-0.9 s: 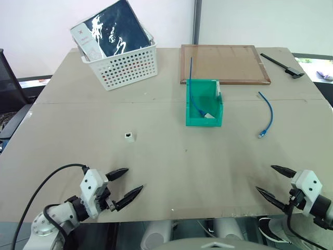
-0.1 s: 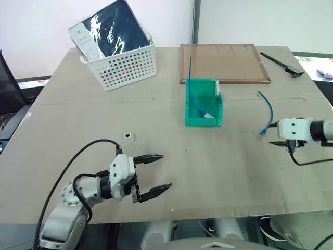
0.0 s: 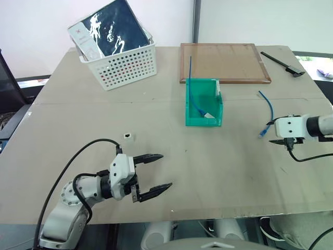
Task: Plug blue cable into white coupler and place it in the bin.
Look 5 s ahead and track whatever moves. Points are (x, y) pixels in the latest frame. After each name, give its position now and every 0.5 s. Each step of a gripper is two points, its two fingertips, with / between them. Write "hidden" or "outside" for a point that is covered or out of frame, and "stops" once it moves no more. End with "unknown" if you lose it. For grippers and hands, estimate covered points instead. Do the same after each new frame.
blue ethernet cable: (271, 114) (265, 110) (253, 127) (222, 135) (209, 138) (210, 134) (221, 128) (229, 121) (230, 116) (236, 109) (236, 108)
white coupler: (129, 137) (124, 140) (122, 140) (125, 139) (125, 139) (127, 138) hidden hidden hidden hidden (125, 139)
left gripper: (163, 156)/(172, 183) (166, 161)/(175, 189) (162, 157)/(175, 182) (163, 152)/(174, 175) (169, 144)/(179, 165) (179, 142)/(184, 153) (190, 140)/(192, 143) (196, 132)/(198, 136) (198, 127)/(200, 131) (191, 125)/(194, 131) (151, 120)/(162, 135)
right gripper: (266, 124)/(268, 141) (256, 125)/(258, 132) (235, 137)/(236, 143) (200, 135)/(202, 152) (217, 141)/(213, 164) (242, 149)/(230, 172) (228, 144)/(216, 156) (213, 134)/(205, 136) (206, 126)/(201, 128) (204, 124)/(202, 127) (204, 124)/(203, 127)

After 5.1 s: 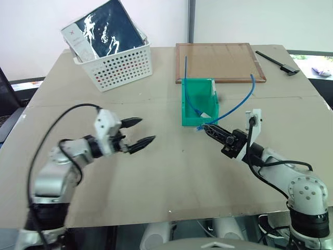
blue ethernet cable: (236, 107) (232, 107) (236, 107) (231, 99) (189, 97) (185, 99) (183, 101) (174, 104) (171, 109) (158, 102) (169, 52)
white coupler: (125, 139) (125, 139) (125, 138) (159, 140) (187, 143) (188, 143) (188, 143) (188, 143) (188, 145) (187, 137) (203, 92)
left gripper: (143, 119)/(156, 136) (117, 126)/(127, 143) (126, 135)/(131, 142) (160, 137)/(165, 144) (188, 141)/(191, 148) (188, 141)/(192, 148) (189, 141)/(192, 148) (189, 141)/(192, 148) (188, 143)/(192, 149) (187, 135)/(193, 142) (206, 94)/(209, 97)
right gripper: (204, 124)/(203, 127) (201, 124)/(199, 127) (204, 125)/(203, 128) (206, 125)/(205, 129) (191, 133)/(191, 137) (190, 133)/(191, 137) (190, 134)/(190, 139) (188, 135)/(189, 139) (187, 137)/(187, 141) (204, 100)/(194, 126) (255, 120)/(232, 136)

